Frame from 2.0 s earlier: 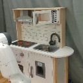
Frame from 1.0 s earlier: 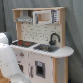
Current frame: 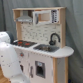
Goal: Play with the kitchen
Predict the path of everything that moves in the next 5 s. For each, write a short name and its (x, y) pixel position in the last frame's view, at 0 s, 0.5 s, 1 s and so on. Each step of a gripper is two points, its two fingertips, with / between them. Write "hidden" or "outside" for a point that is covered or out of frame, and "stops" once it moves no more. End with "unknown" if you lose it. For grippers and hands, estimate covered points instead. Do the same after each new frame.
white robot gripper: outside outside outside outside outside outside outside outside (8, 14)/(10, 22) (12, 14)/(14, 22) (13, 14)/(16, 22)

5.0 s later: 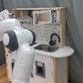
white robot gripper: (13, 14)/(16, 22) (20, 15)/(22, 23) (28, 14)/(28, 23) (33, 14)/(33, 23) (34, 15)/(34, 23) (35, 15)/(35, 20) (36, 16)/(36, 17) (38, 15)/(38, 16) (40, 16)/(40, 17) (41, 16)/(41, 18) (41, 17)/(41, 18)

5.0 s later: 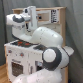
white toy microwave door: (46, 17) (45, 17) (45, 17) (45, 16) (45, 16) (45, 16) (46, 16) stops
white robot gripper: (41, 17)/(41, 18) (40, 17)/(40, 19) (39, 18)/(39, 19) (38, 17)/(38, 18) (37, 17)/(37, 18) (36, 16)/(36, 17) (35, 16)/(36, 17) (35, 15)/(35, 17) (34, 13)/(34, 15) (30, 12)/(31, 19) (29, 12)/(31, 20)

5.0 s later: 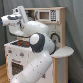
white robot gripper: (29, 12)/(31, 20) (24, 12)/(26, 20) (18, 14)/(21, 21) (13, 16)/(16, 24) (8, 20)/(12, 27) (4, 24)/(9, 31) (1, 28)/(5, 34) outside outside outside outside

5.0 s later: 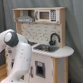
white robot gripper: outside outside outside outside outside (6, 47)/(10, 54) (7, 48)/(11, 55) (8, 48)/(12, 55) (9, 48)/(12, 54) (9, 49)/(11, 53) (9, 49)/(11, 53)

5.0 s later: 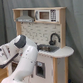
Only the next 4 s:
white robot gripper: (9, 49)/(11, 53) (9, 50)/(11, 53) (9, 50)/(11, 53) (8, 50)/(11, 53) (8, 50)/(11, 53) (8, 50)/(11, 52) (8, 51)/(11, 52) stops

